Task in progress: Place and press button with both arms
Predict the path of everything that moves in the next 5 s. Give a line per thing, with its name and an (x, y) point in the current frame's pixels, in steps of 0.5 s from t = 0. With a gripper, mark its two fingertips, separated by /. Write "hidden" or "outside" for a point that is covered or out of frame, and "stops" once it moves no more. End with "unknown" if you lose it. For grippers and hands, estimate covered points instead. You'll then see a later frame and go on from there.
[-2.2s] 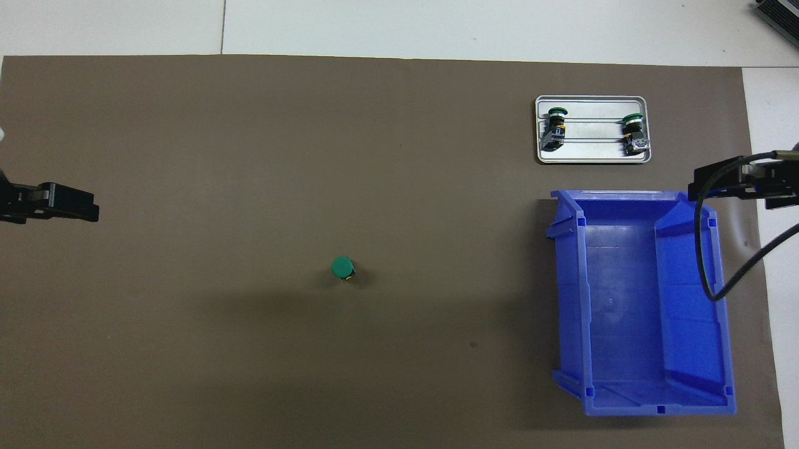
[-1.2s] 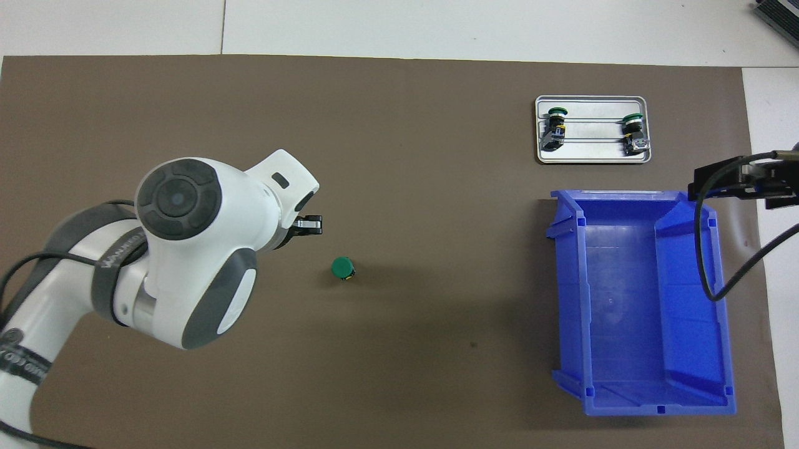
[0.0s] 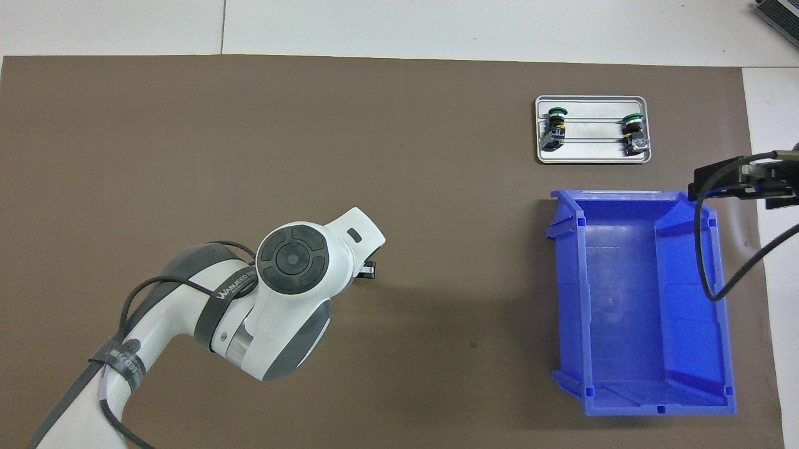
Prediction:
robot's left gripper: (344, 267)/(343, 267) (344, 266)/(344, 266) (343, 264)/(343, 264) (344, 260)/(343, 260) (345, 259)/(344, 259) (340, 255)/(340, 255) (273, 214)/(273, 214) (130, 187)/(129, 187) (108, 176)/(59, 176) (112, 201)/(46, 201) (104, 212)/(37, 213)
robot's right gripper: (767, 200)/(695, 193) (766, 200)/(694, 193) (764, 200)/(692, 193) (766, 200)/(693, 193) (766, 200)/(693, 193) (764, 201)/(691, 193) (710, 202)/(639, 196) (586, 214)/(524, 210) (472, 238)/(416, 231) (403, 261)/(352, 255) (363, 265)/(321, 263)

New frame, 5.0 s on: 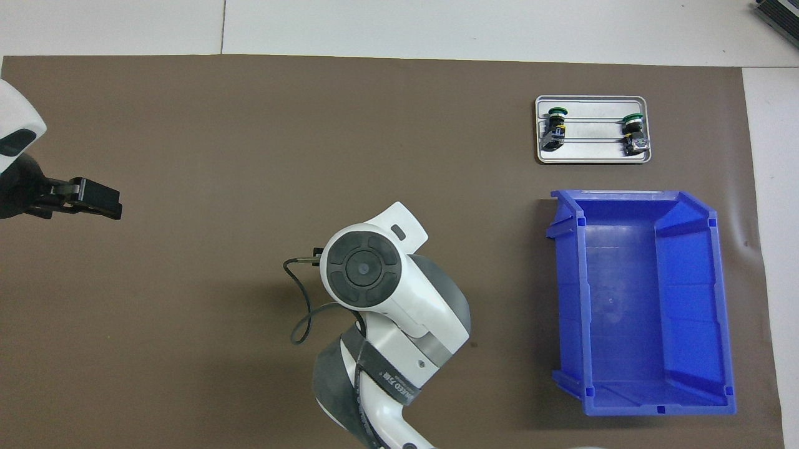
green push button: hidden hidden hidden hidden hidden (576, 220) (627, 218) (632, 223) (620, 228) stops
robot's right gripper: (366, 264)/(323, 262) (358, 267)/(318, 267) (357, 270)/(328, 270) (358, 264)/(337, 263) (431, 236)/(408, 232) (574, 221)/(549, 212) (644, 221)/(621, 210) (656, 229)/(635, 220) (634, 230)/(615, 222) (636, 234)/(617, 227) (649, 238)/(609, 223)

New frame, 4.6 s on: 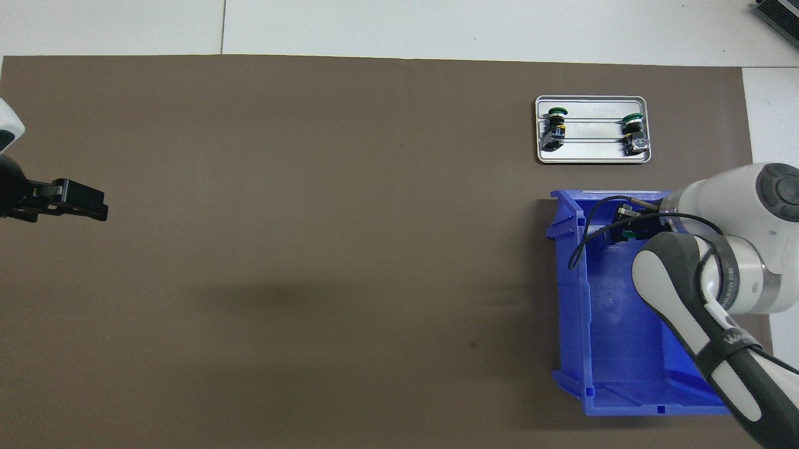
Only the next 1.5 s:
robot's right gripper: (636, 235)/(616, 228) (652, 236)/(609, 221) (683, 233)/(632, 220) (756, 211)/(691, 195)

